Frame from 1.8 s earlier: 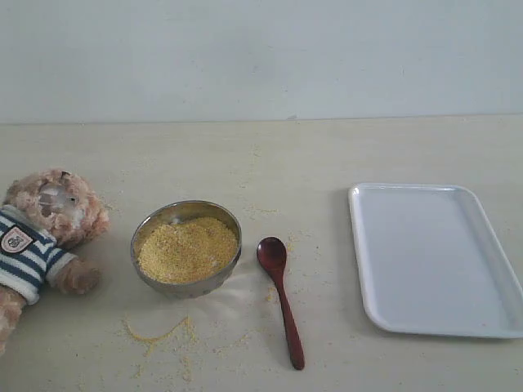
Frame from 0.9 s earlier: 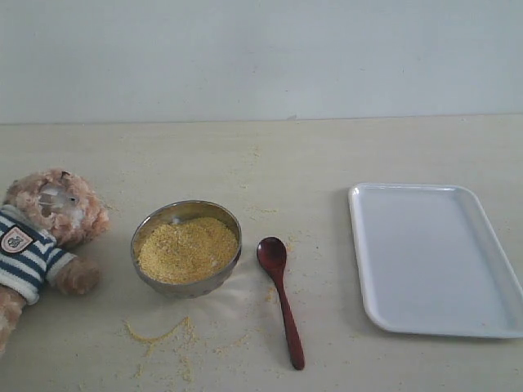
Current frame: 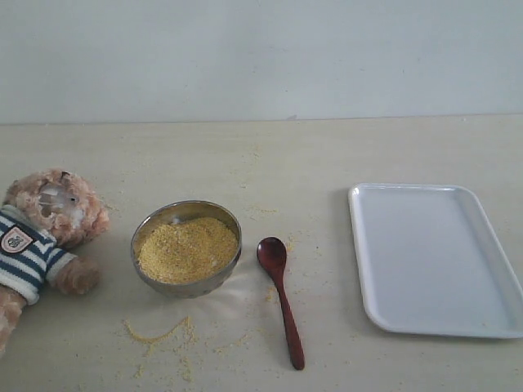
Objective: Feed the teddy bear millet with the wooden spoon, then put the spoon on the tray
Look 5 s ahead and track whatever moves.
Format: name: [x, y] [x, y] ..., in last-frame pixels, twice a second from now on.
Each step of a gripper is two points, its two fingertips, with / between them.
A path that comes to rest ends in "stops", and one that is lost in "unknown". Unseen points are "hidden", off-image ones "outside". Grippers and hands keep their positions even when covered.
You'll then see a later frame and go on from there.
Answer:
teddy bear in striped sweater: [39, 247] [39, 247] [39, 247] [39, 247] [39, 247] [39, 247] [39, 247] [42, 247] [40, 207] [35, 162] [39, 183]
robot's left gripper: outside outside outside outside outside outside outside [12, 269]/[44, 247] [29, 222]/[40, 207] [20, 220]/[32, 201] [26, 203]/[29, 177]

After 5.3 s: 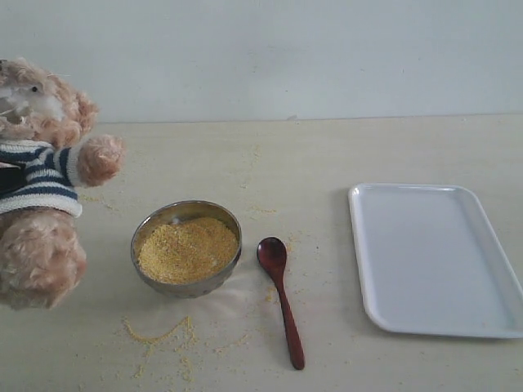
teddy bear in striped sweater: [38, 181] [42, 192] [49, 226] [50, 235] [40, 221] [33, 215] [38, 218] [39, 219] [40, 220] stops
dark red wooden spoon: [282, 297] [282, 297] [282, 297] [282, 297] [282, 297] [282, 297] [282, 297] [281, 295] [279, 292] [280, 275] [289, 198]
metal bowl of millet: [186, 248] [186, 248] [186, 248] [186, 248] [186, 248] [186, 248] [186, 248] [183, 250] [178, 251] stops
robot's left gripper: [25, 200]/[28, 175] [25, 202]/[32, 182] [39, 241]/[47, 223] [40, 244]/[48, 225] [4, 226]/[18, 204] [1, 221]/[15, 198] [20, 239]/[31, 215] stops
robot's right gripper: outside outside outside [390, 295]/[393, 292] [326, 287]/[360, 260] [290, 320]/[316, 286] [279, 313]/[305, 280] [283, 324]/[308, 292] [287, 335]/[308, 308] [302, 318]/[311, 308] [333, 261]/[343, 252]

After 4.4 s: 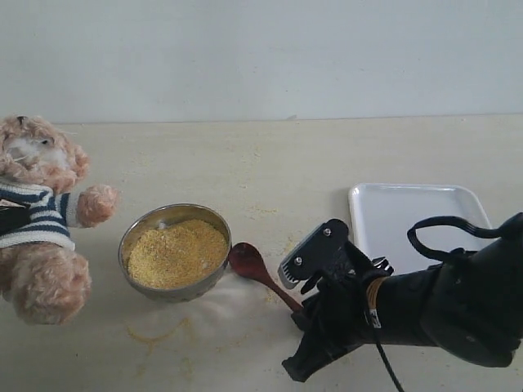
teddy bear in striped sweater: [40, 220] [39, 223] [39, 226] [38, 229] [37, 231] [34, 233] [32, 222] [32, 214] [32, 213] [34, 211] [42, 229]
dark red wooden spoon: [278, 290] [287, 213] [297, 137] [273, 151] [241, 188] [250, 191] [217, 212] [208, 234] [221, 235] [221, 220] [182, 199]
robot's left gripper: [21, 237]/[32, 215] [21, 237]/[32, 215] [19, 240]/[31, 217] [14, 248]/[27, 225] [12, 249]/[27, 226] [2, 254]/[19, 231] [1, 237]/[16, 215] [5, 231]/[20, 210] [7, 230]/[21, 208] [8, 228]/[22, 206] [34, 251]/[42, 224]
robot's right gripper: [298, 322]/[307, 312] [329, 261]/[339, 253] [342, 179]/[350, 165] [253, 168]/[256, 155] [263, 194]/[266, 182] [283, 185]/[281, 171] [236, 208]/[233, 195] [227, 237]/[225, 223] [251, 243]/[252, 230] [245, 228]/[249, 216] [262, 216]/[267, 208]

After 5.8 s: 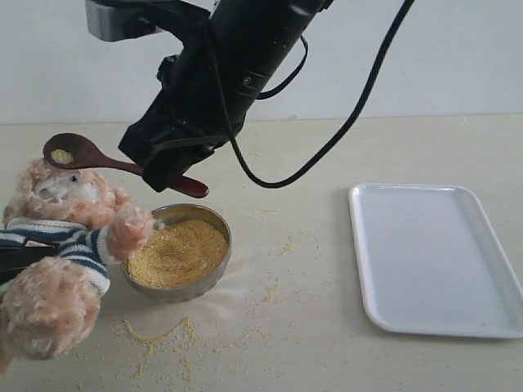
teddy bear in striped sweater: [56, 258] [56, 258] [56, 258] [56, 258] [56, 258] [56, 258] [56, 253] [54, 240] [53, 236] [52, 230] [50, 219]
dark red wooden spoon: [121, 165] [114, 183] [103, 192] [113, 182] [109, 175] [110, 173] [165, 165] [273, 148] [323, 160] [316, 172] [298, 172]
robot's left gripper: [59, 286]/[62, 254] [59, 285]/[61, 253] [59, 285]/[61, 253] [59, 284]/[61, 252] [59, 284]/[62, 252] [59, 284]/[62, 252] [57, 279]/[59, 247] [52, 265]/[55, 237] [51, 260]/[53, 231] stops
robot's right gripper: [150, 184]/[161, 176] [130, 197]/[141, 188] [128, 210]/[134, 197] [154, 193]/[158, 179] [148, 189]/[150, 174] [143, 175]/[144, 160] [140, 158]/[143, 141] [291, 129]/[299, 119] [344, 188]/[352, 180] [343, 188]/[352, 180] [339, 188]/[348, 181]

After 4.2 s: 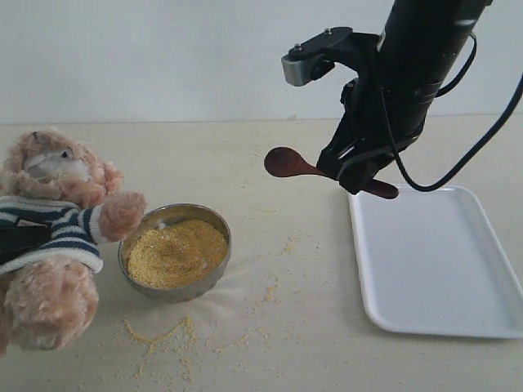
teddy bear in striped sweater: [53, 237] [51, 226] [49, 215] [46, 202] stops
dark red wooden spoon: [327, 172] [309, 172] [291, 172] [249, 156] [184, 163] [227, 207] [209, 213] [209, 228] [219, 252] [222, 252] [224, 252]
robot's left gripper: [51, 261]/[54, 233] [52, 262]/[55, 234] [47, 252]/[50, 224] [36, 225]/[40, 199] [31, 230]/[37, 203] [31, 230]/[37, 204] [27, 225]/[34, 199] [39, 237]/[43, 209] [40, 234]/[43, 206] stops
robot's right gripper: [344, 188]/[352, 180] [342, 188]/[351, 180] [327, 190]/[335, 183] [271, 175]/[279, 168] [222, 176]/[224, 162] [257, 214]/[258, 201] [244, 224]/[246, 211] [238, 238]/[240, 226] [246, 272]/[248, 259] [229, 271]/[234, 258] [232, 274]/[239, 262]

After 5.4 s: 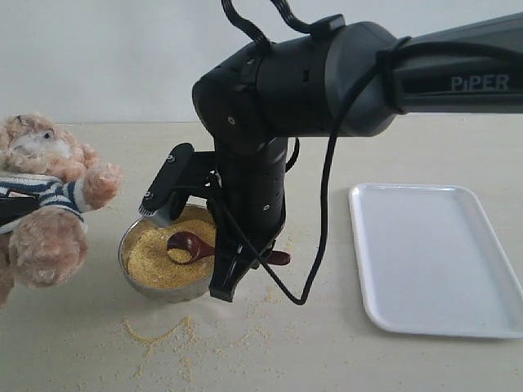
teddy bear in striped sweater: [43, 201] [43, 201] [44, 201] [44, 202] [47, 218] [51, 235] [54, 250] [67, 269] [73, 272] stops
dark red wooden spoon: [226, 252] [228, 247] [230, 242] [233, 237] [228, 221] [229, 225] [195, 193] [118, 147] [121, 187] [109, 181] [121, 171]
robot's left gripper: [41, 231]/[43, 204] [42, 228]/[43, 200] [42, 228]/[43, 200] [44, 232]/[46, 204] [49, 244]/[53, 218] [58, 269]/[61, 240] [60, 279]/[61, 247] [77, 292]/[80, 260] [87, 292]/[90, 260] stops
robot's right gripper: [247, 266]/[251, 253] [250, 267]/[255, 255] [248, 251]/[253, 239] [254, 253]/[261, 242] [249, 237]/[258, 230] [255, 243]/[263, 235] [224, 203]/[234, 198] [140, 163]/[153, 159] [157, 201]/[165, 192] [146, 196]/[151, 183] [160, 182]/[162, 168]

